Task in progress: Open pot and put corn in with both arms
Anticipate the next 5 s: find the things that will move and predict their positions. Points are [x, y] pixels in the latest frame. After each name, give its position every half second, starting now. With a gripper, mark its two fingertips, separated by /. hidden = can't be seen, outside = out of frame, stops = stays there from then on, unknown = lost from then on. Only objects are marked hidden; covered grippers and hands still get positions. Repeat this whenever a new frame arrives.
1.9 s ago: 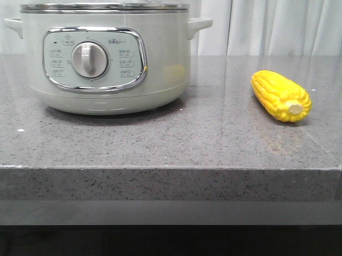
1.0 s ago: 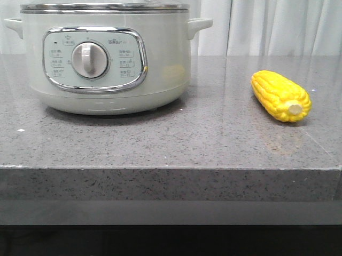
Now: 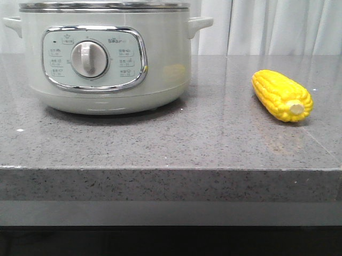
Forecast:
glass pot lid with metal rim: [105, 5] [105, 5] [105, 5] [105, 5] [105, 5] [105, 5] [92, 8] [62, 16] [31, 24] [16, 12] [5, 2]

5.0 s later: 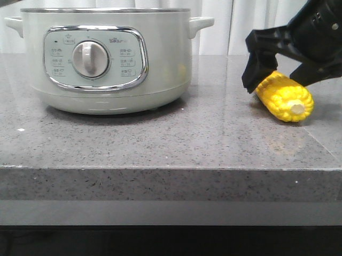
glass pot lid with metal rim: [5, 2] [5, 2] [5, 2] [5, 2] [5, 2] [5, 2] [5, 2] hidden hidden hidden [114, 1]
yellow corn cob: [283, 96] [278, 54] hidden [110, 6] hidden hidden hidden hidden hidden hidden hidden
right gripper: [248, 91]/[289, 85] [252, 51]/[286, 44] outside [88, 13]/[124, 12] outside outside outside outside outside outside outside

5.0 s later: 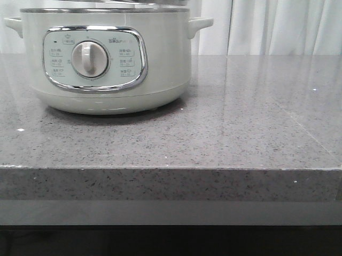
glass pot lid with metal rim: [115, 1] [105, 5] stops

